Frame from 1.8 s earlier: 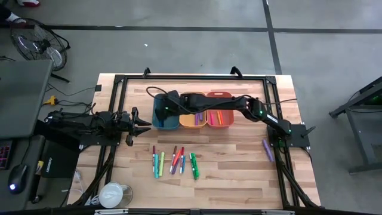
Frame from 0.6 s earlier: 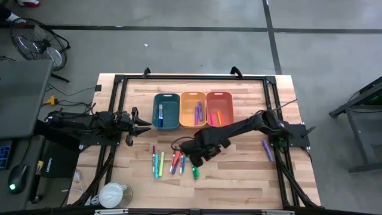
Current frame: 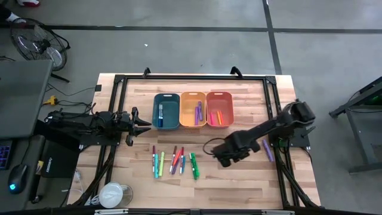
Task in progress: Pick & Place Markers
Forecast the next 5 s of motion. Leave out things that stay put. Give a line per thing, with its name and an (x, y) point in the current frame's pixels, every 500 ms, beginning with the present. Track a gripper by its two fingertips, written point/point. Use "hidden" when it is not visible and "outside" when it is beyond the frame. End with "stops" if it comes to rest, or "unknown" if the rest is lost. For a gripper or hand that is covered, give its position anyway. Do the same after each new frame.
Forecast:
thick purple marker: (268, 150) hidden hidden (268, 150) (268, 150) hidden (261, 150) (260, 150) (260, 150) stops
robot's right gripper: (240, 158)/(242, 157) (264, 158)/(266, 157) (267, 157)/(275, 153) (266, 158)/(275, 154) (264, 158)/(272, 154) (263, 159)/(270, 155) (254, 160)/(261, 157) (254, 155)/(262, 154) (255, 152)/(263, 152) (256, 151)/(262, 151) (256, 152)/(258, 152)

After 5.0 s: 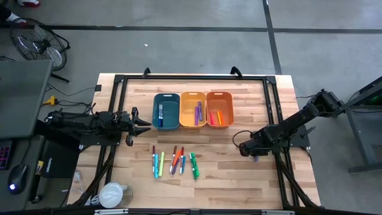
thick purple marker: (257, 150) (255, 150) (251, 144) (241, 138) (221, 126) (200, 112) (195, 113) (191, 113) (191, 113) hidden hidden
robot's right gripper: (256, 152)/(258, 152) (255, 153)/(257, 152) (251, 149)/(253, 149) (241, 146)/(243, 145) (226, 134)/(228, 134) (200, 116)/(202, 115) (190, 115)/(192, 114) (191, 117)/(193, 117) (191, 117)/(194, 116) (188, 116)/(193, 115) (187, 122)/(191, 120)

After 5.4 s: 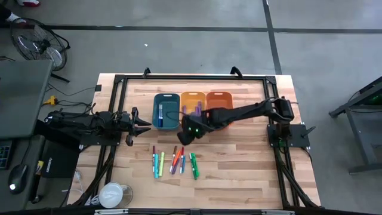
robot's right gripper: (186, 138)/(190, 136) (191, 152)/(196, 150) (192, 158)/(197, 156) (194, 159)/(199, 157) (192, 159)/(197, 156) (193, 162)/(197, 160) (192, 162)/(197, 159) (192, 163)/(196, 160) (193, 162)/(197, 159) (196, 162)/(200, 159) (196, 165)/(200, 162)

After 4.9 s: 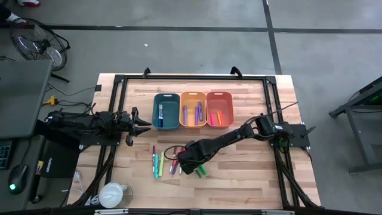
thick green marker: (200, 165) (201, 164) (201, 164) (201, 161) (198, 150) (196, 139) (193, 118) (192, 111) (193, 113) (192, 115) (189, 115)
robot's right gripper: (195, 165)/(199, 161) (199, 164)/(201, 162) (200, 163)/(202, 162) (203, 160)/(204, 158) (200, 154)/(202, 153) (193, 136)/(195, 135) (188, 114)/(190, 113) (191, 103)/(192, 103) (194, 111)/(195, 112) stops

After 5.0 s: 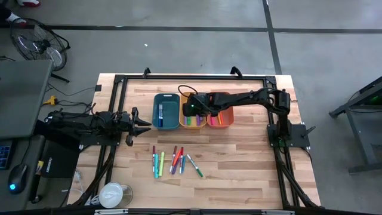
robot's right gripper: (192, 113)/(196, 113) (187, 111)/(192, 111) (184, 118)/(189, 116) (184, 139)/(189, 135) (190, 159)/(194, 154) (192, 167)/(196, 162) (193, 166)/(198, 162) (191, 168)/(195, 163) (192, 168)/(196, 163) (192, 171)/(196, 166) (194, 170)/(198, 166)

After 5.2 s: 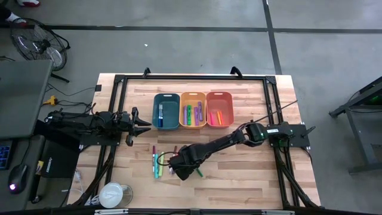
thin white marker with green cap: (195, 165) (195, 165) (195, 165) (196, 164) (199, 161) (193, 149) (179, 129) hidden hidden hidden (168, 115)
robot's right gripper: (194, 171)/(199, 167) (195, 169)/(199, 166) (197, 168)/(197, 167) (197, 167)/(197, 167) (200, 160)/(200, 159) (194, 148)/(195, 147) (175, 129)/(176, 129) (168, 111)/(169, 111) (166, 112)/(166, 112) (168, 114)/(169, 114) (167, 115)/(169, 115)

